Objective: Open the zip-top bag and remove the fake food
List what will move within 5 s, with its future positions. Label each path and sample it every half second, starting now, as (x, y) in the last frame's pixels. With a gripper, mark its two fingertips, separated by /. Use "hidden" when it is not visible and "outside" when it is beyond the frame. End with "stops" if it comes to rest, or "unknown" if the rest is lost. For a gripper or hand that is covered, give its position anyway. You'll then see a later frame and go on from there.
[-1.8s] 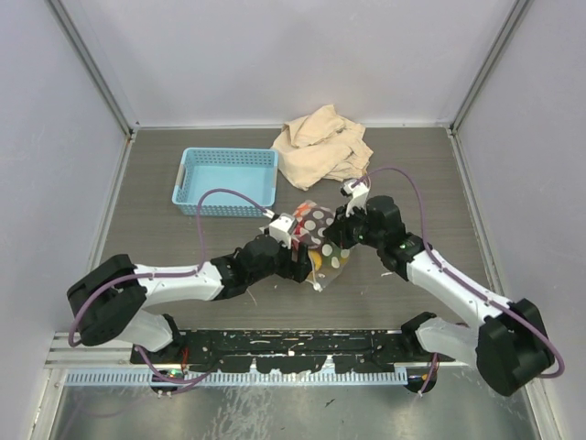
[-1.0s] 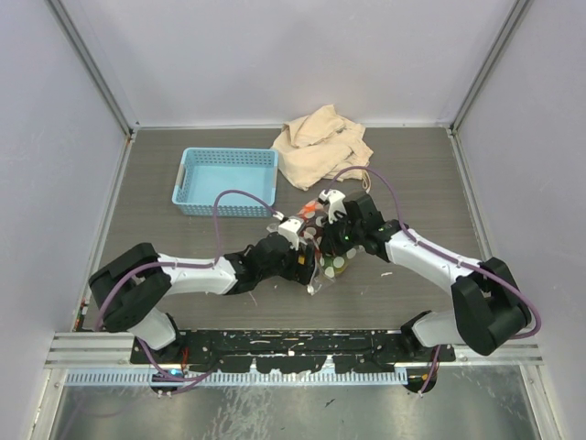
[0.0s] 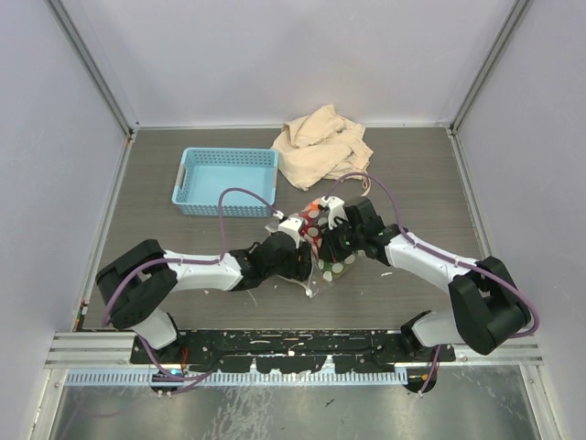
orange fake fruit: hidden (297, 263) hidden (299, 271) (300, 271) (301, 271) (301, 271) (301, 271) (300, 272) (294, 269) (280, 258)
robot's left gripper: (292, 260)/(311, 266) (289, 265)/(307, 272) (290, 269)/(307, 274) (291, 271)/(308, 275) (293, 271)/(309, 273) (295, 270)/(310, 271) (297, 270)/(311, 270) (296, 270)/(310, 270) (295, 270)/(309, 270) (290, 273)/(303, 273) (276, 259)/(288, 259)
robot's right gripper: (319, 256)/(320, 255) (321, 251)/(324, 249) (317, 255)/(322, 249) (315, 263)/(320, 253) (315, 266)/(320, 256) (312, 270)/(317, 260) (309, 274)/(317, 265) (309, 279)/(317, 269) (313, 278)/(317, 273) (314, 273)/(315, 272) (313, 271)/(314, 270)

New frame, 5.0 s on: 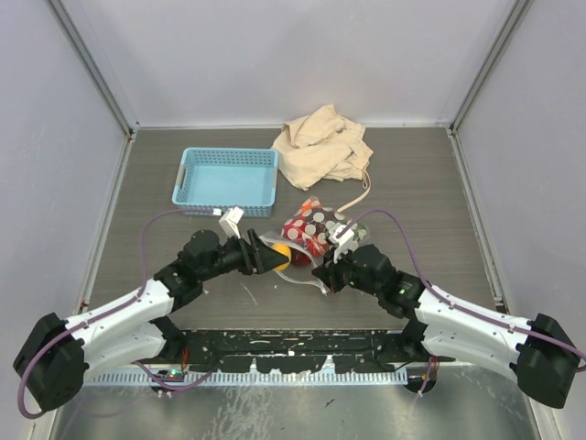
orange fake fruit: (279, 257) (259, 231) (242, 208) (233, 194) (227, 186) (219, 187) (213, 183) (216, 187) (218, 190) (215, 193) (212, 193)
robot's left gripper: (275, 258)/(286, 257) (256, 234)/(267, 231) (240, 213)/(249, 207) (230, 201)/(241, 192) (221, 193)/(234, 182) (209, 193)/(225, 180) (204, 191)/(220, 179) (194, 190)/(220, 172) (224, 206)/(243, 193) (260, 228)/(273, 228) (276, 248)/(288, 256)

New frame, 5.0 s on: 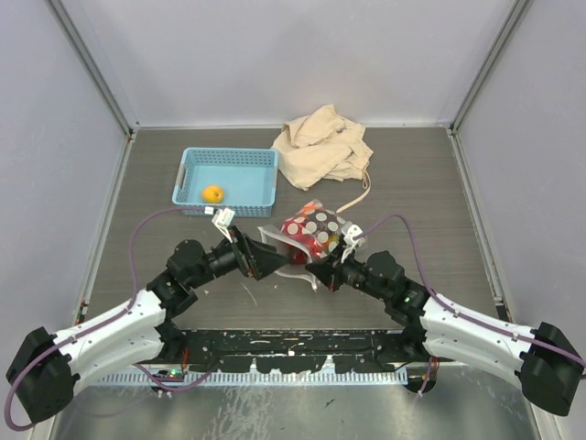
polka-dot zip-top bag: (313, 242) (313, 242) (313, 241) (313, 240) (314, 240) (312, 244) (311, 247) (311, 248) (310, 250) stops
robot's left gripper: (276, 248)/(288, 256) (285, 256)/(302, 267) (279, 255)/(298, 267) (266, 258)/(283, 265) (275, 259)/(291, 266) (280, 253)/(296, 261) (280, 251)/(296, 258) (280, 253)/(296, 258) (278, 255)/(295, 259) (278, 260)/(295, 263) (281, 261)/(299, 263)
robot's right gripper: (306, 265)/(307, 265) (307, 262)/(308, 261) (304, 263)/(304, 263) (300, 260)/(300, 260) (297, 261)/(297, 261) (293, 266)/(300, 258) (299, 231)/(302, 229) (299, 234)/(300, 233) (297, 244)/(298, 244) (296, 248)/(296, 247) (295, 255)/(296, 255)

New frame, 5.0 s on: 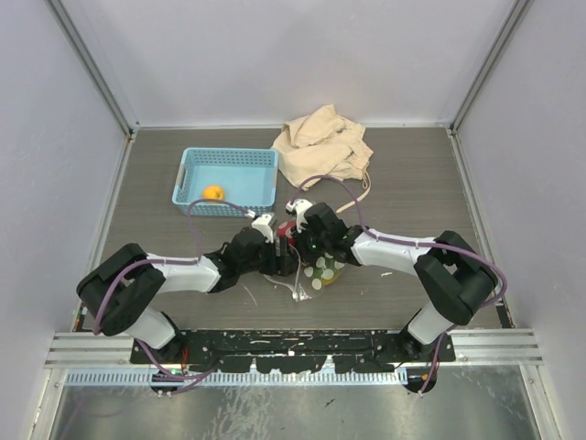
polka-dot zip-top bag: (309, 254) (309, 254) (308, 254) (306, 254) (305, 254) (310, 249) (316, 244) stops
dark red fake fruit: hidden (290, 264) (289, 265) (287, 267) (285, 269) (284, 271) (288, 270) (273, 250) (258, 231) (243, 212) (233, 200)
robot's left gripper: (280, 261)/(299, 263) (283, 262)/(299, 263) (280, 264)/(292, 265) (276, 268)/(288, 270) (279, 267)/(290, 270) (278, 267)/(289, 269) (281, 264)/(292, 266) (285, 255)/(295, 256) (266, 233)/(274, 231) (236, 207)/(243, 202) (228, 198)/(235, 190)
robot's right gripper: (295, 255)/(296, 255) (294, 257)/(295, 257) (296, 259)/(298, 258) (296, 256)/(307, 247) (292, 276)/(298, 273) (306, 258)/(306, 258) (323, 254)/(323, 254) stops

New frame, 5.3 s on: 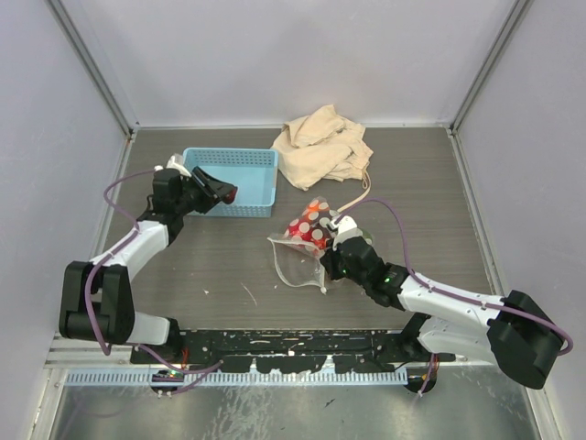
dark red fake fruit: (228, 195) (220, 188) (218, 184) (245, 193) (260, 198) stops
robot's left gripper: (223, 196)/(231, 187) (214, 189)/(222, 180) (211, 186)/(220, 176) (203, 183)/(226, 164) (208, 191)/(228, 177) (252, 222)/(261, 221) (269, 244)/(277, 247) (291, 244)/(300, 246) (297, 249)/(307, 251) stops
robot's right gripper: (322, 259)/(322, 259) (322, 259)/(322, 259) (322, 259)/(322, 259) (322, 259)/(322, 259) (322, 260)/(322, 260) (321, 258)/(321, 258) (313, 243)/(313, 243) (312, 244)/(312, 244) (308, 243)/(310, 242) (321, 237)/(329, 232) (341, 241)/(341, 241)

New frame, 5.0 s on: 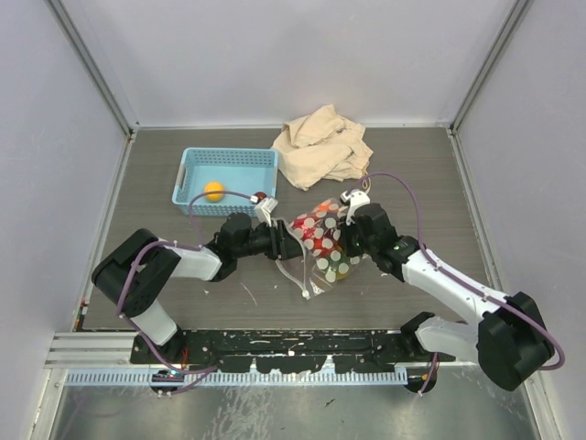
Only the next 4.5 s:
polka-dot zip-top bag: (323, 247) (323, 248) (321, 250) (320, 250) (323, 251) (330, 253) (333, 253) (331, 249) (328, 244) (326, 242)
robot's left gripper: (301, 248)/(308, 249) (301, 256)/(307, 257) (301, 257)/(308, 258) (301, 257)/(308, 259) (303, 261)/(313, 264) (315, 261)/(323, 264) (315, 261)/(324, 263) (314, 258)/(324, 260) (310, 253)/(321, 253) (309, 251)/(321, 252)
robot's right gripper: (340, 242)/(340, 242) (311, 242)/(323, 234) (298, 261)/(310, 253) (305, 257)/(305, 257) (299, 253)/(299, 252) (295, 256)/(301, 251) (340, 239)/(340, 239) (342, 249)/(342, 249) (337, 246)/(337, 246) (336, 244)/(336, 244)

